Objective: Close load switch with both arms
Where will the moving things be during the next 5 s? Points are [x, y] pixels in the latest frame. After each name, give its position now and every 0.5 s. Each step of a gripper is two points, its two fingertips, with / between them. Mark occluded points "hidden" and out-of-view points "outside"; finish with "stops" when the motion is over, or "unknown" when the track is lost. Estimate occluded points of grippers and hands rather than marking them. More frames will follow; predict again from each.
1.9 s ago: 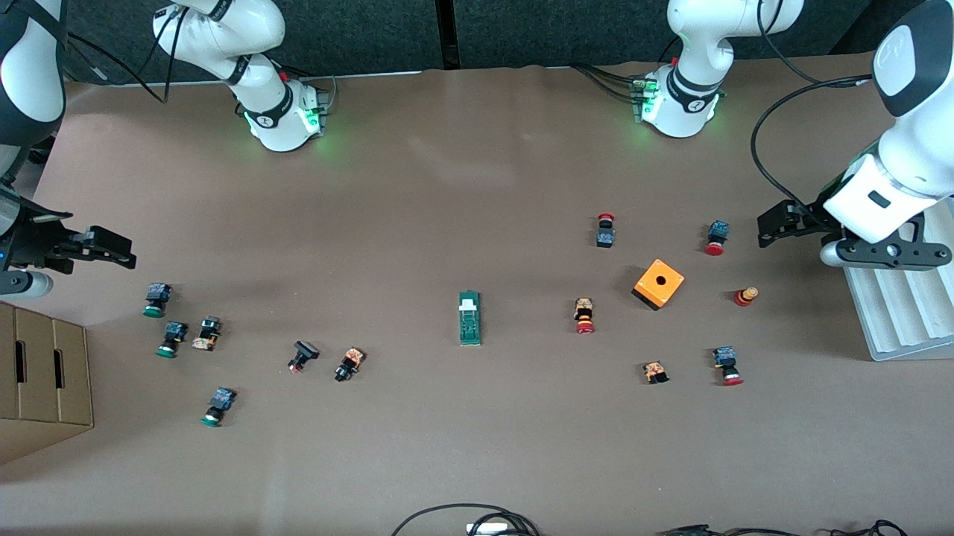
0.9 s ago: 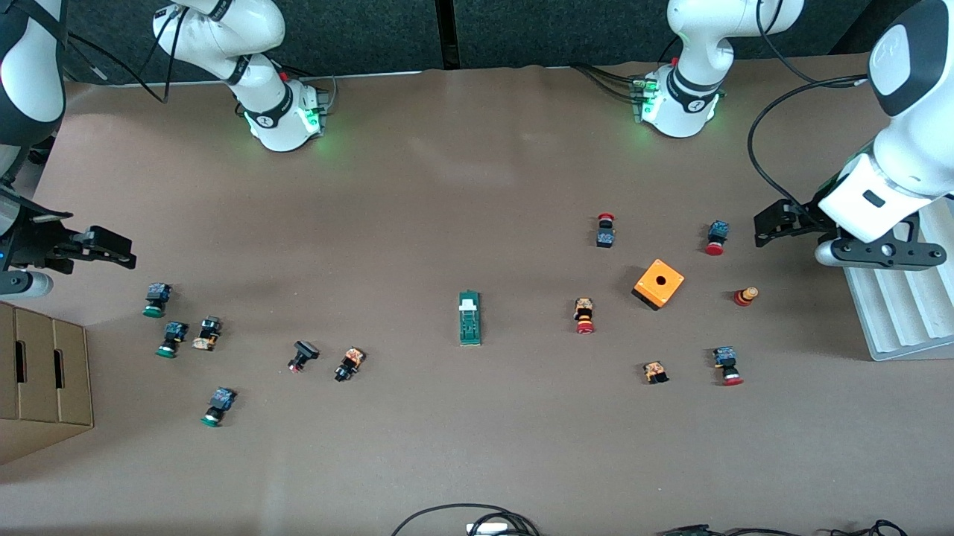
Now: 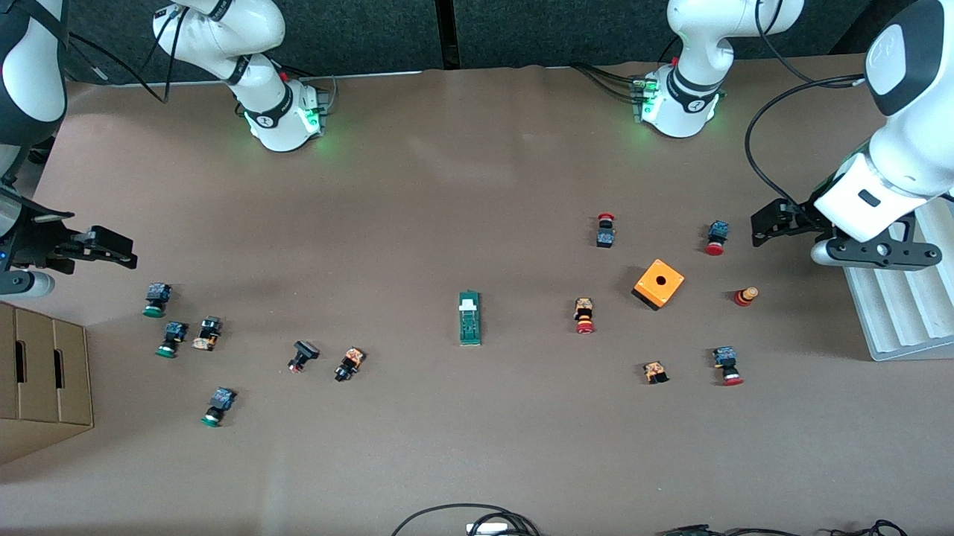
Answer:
robot's left gripper: [756, 243]/[815, 247] [756, 243]/[815, 247] [755, 243]/[814, 247] [755, 243]/[814, 247] [755, 243]/[814, 247] [753, 243]/[811, 247] [753, 243]/[812, 247] [754, 243]/[813, 247] [754, 243]/[812, 247] [729, 240]/[788, 248] [624, 250]/[681, 258]

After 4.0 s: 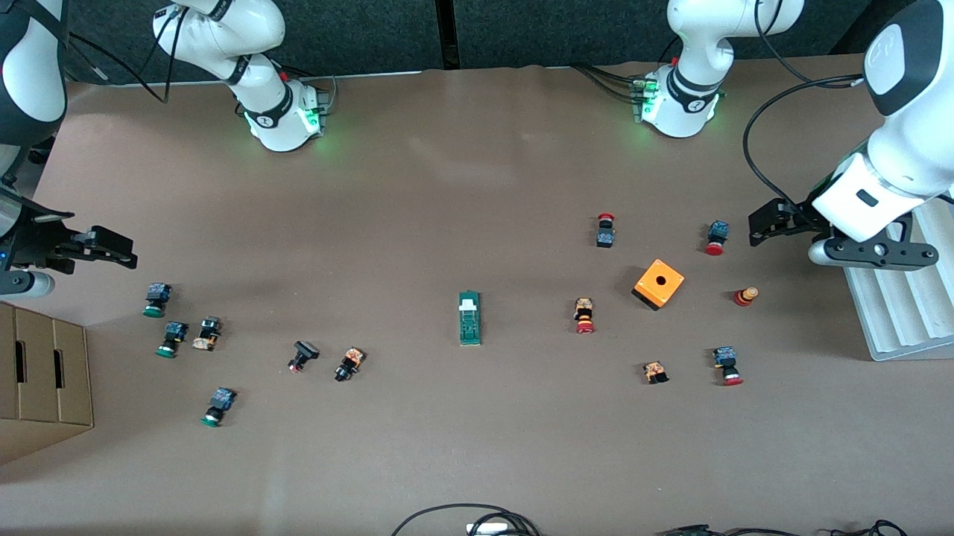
robot's left gripper: [753, 243]/[812, 247] [727, 240]/[786, 248] [620, 251]/[677, 258] [532, 267]/[586, 264] [478, 280]/[525, 272] [450, 288]/[493, 281] [445, 284]/[484, 279] [454, 297]/[492, 293] stops
robot's right gripper: [76, 269]/[133, 264] [76, 269]/[133, 264] [76, 269]/[133, 264] [76, 269]/[134, 264] [76, 269]/[133, 264] [76, 270]/[133, 265] [84, 264]/[140, 259] [90, 260]/[146, 254] [105, 257]/[159, 249] stops

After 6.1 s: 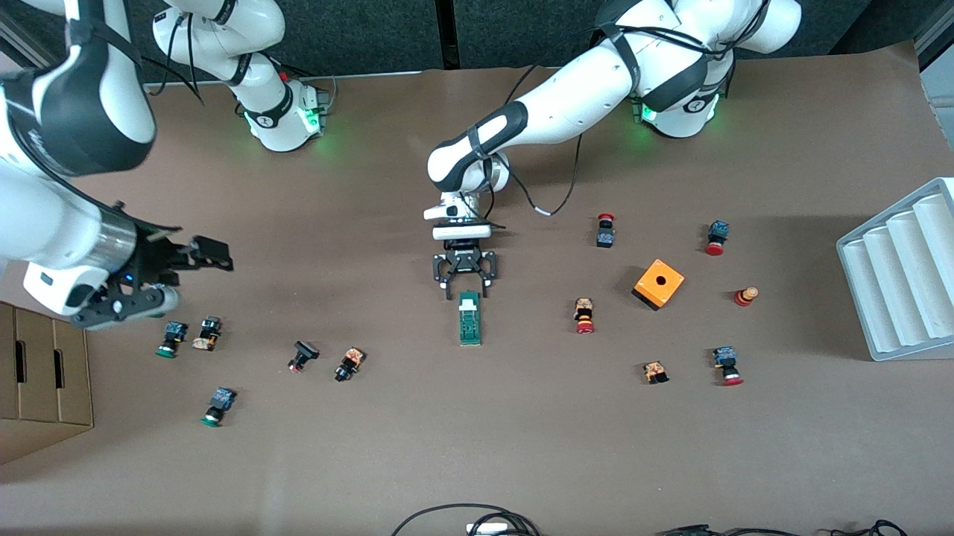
robot's right gripper: [180, 280]/[230, 266] [271, 294]/[317, 296] [361, 296]/[399, 316] [420, 297]/[443, 330] [445, 294]/[458, 329] [458, 291]/[469, 322] [464, 288]/[473, 313] [464, 293]/[471, 315] [464, 301]/[468, 315] stops

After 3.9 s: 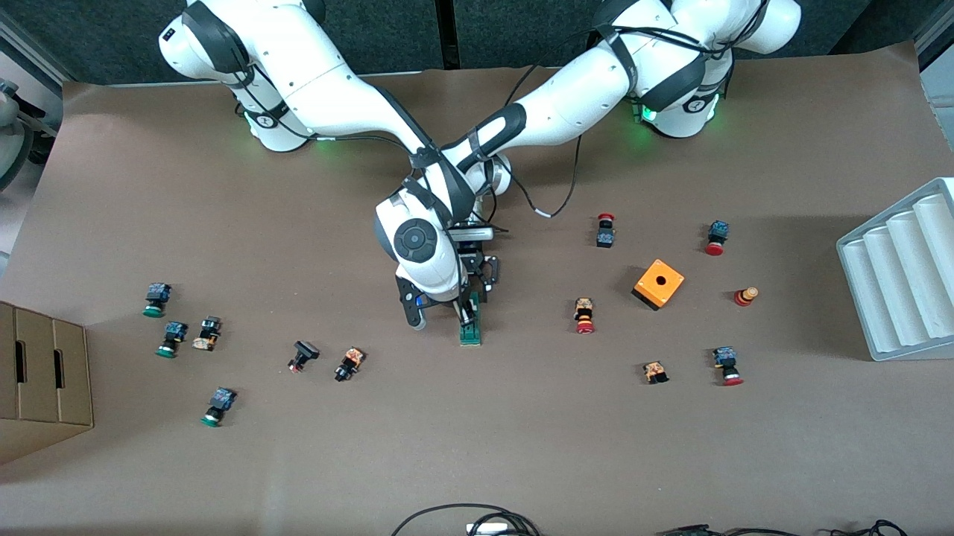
white lever of the green load switch: [468, 305] [468, 305] [468, 305] [468, 307] [468, 310] [468, 319] [468, 325] [469, 334] [470, 341] stops
robot's right gripper: [463, 299]/[469, 316] [464, 302]/[468, 313] [464, 302]/[467, 313] [463, 302]/[466, 314] [464, 306]/[467, 317] [461, 315]/[464, 325] [462, 322]/[464, 331] [463, 330]/[465, 339] [464, 335]/[466, 344] stops

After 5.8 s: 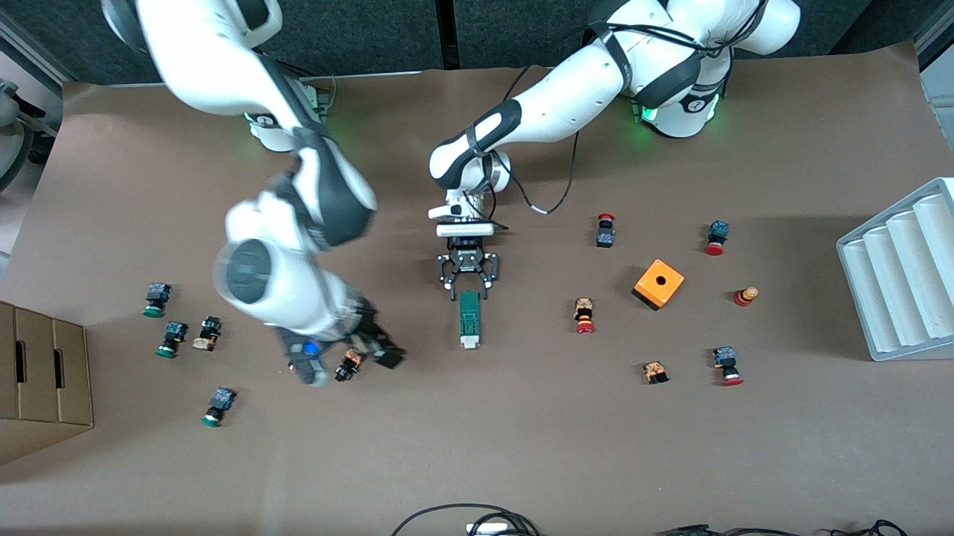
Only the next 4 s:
robot's left gripper: [453, 305]/[482, 303] [450, 302]/[487, 300] [447, 297]/[485, 291] [452, 265]/[490, 263] [489, 224]/[524, 232] [561, 225]/[614, 237] [647, 243]/[710, 248] [715, 233]/[778, 239] [778, 223]/[841, 223]
robot's right gripper: [370, 316]/[395, 353] [186, 276]/[227, 293] [69, 219]/[121, 221] [64, 218]/[118, 218] [51, 218]/[106, 219] [57, 222]/[112, 223] stops

